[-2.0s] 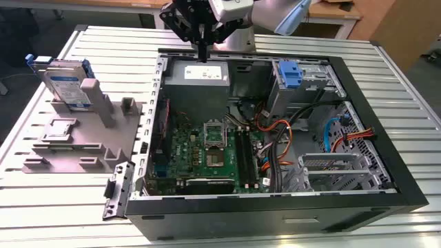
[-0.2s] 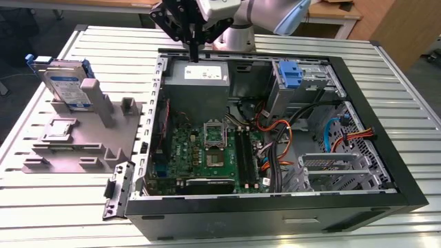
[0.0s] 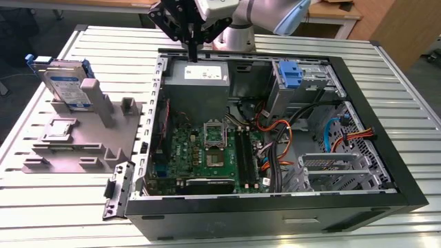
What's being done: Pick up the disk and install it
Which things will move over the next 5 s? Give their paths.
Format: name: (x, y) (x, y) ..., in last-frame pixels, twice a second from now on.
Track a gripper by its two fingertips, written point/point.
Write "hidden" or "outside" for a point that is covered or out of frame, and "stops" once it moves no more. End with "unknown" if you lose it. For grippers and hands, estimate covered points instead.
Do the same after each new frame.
gripper: (196, 60)/(196, 60) (194, 58)/(194, 58) (193, 58)/(193, 58) (193, 58)/(193, 58) (192, 58)/(192, 58) (190, 58)/(189, 58) (187, 57)/(187, 57) (184, 56)/(184, 56) (180, 56)/(180, 56) (177, 57)/(177, 57) (176, 57)/(176, 57)

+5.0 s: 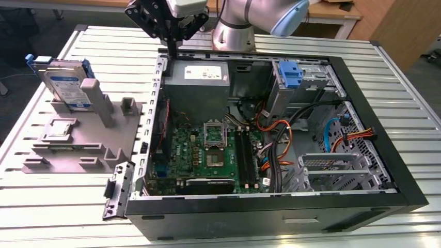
gripper: (176, 57)/(176, 57) (176, 57)/(176, 57) (174, 57)/(174, 57) (173, 57)/(173, 57) (172, 57)/(171, 57) (170, 57)/(170, 57) (166, 57)/(166, 57) (162, 57)/(162, 57) stops

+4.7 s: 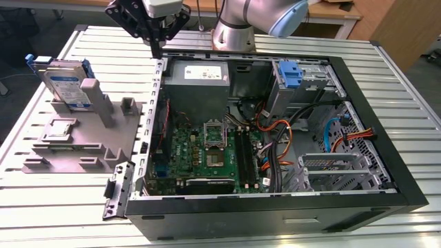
gripper: (160, 57)/(160, 57) (159, 57)/(159, 57) (158, 57)/(158, 57) (156, 57)/(156, 57) (155, 57)/(155, 57) (154, 57)/(154, 57) (154, 57)/(154, 57) (154, 57)/(153, 57) (150, 57)/(150, 57) (142, 57)/(142, 57) (139, 56)/(139, 56)

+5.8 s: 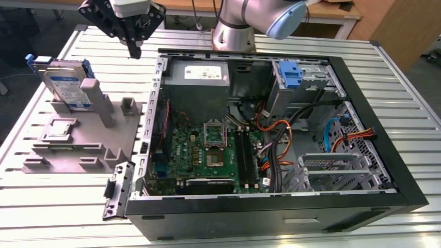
gripper: (139, 56)/(138, 56) (138, 56)/(138, 56) (134, 56)/(134, 56) (132, 55)/(131, 55) (131, 55)/(131, 55) (131, 55)/(131, 55) (129, 55)/(129, 55) (123, 53)/(123, 53) (117, 52)/(117, 52) stops

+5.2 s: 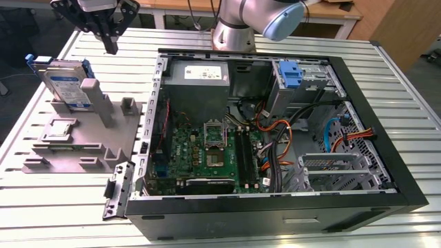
gripper: (115, 52)/(115, 52) (113, 52)/(113, 52) (111, 52)/(111, 52) (108, 51)/(108, 51) (103, 51)/(103, 51) (96, 50)/(96, 50) (86, 50)/(86, 50) (77, 49)/(76, 49) (73, 49)/(72, 49) stops

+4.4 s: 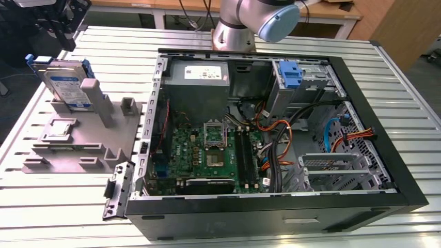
gripper: (72, 49)/(72, 49) (72, 49)/(72, 49) (72, 49)/(71, 49) (68, 47)/(68, 47) (64, 46)/(64, 46) (58, 46)/(58, 46) (48, 47)/(47, 47) (38, 47)/(38, 47) stops

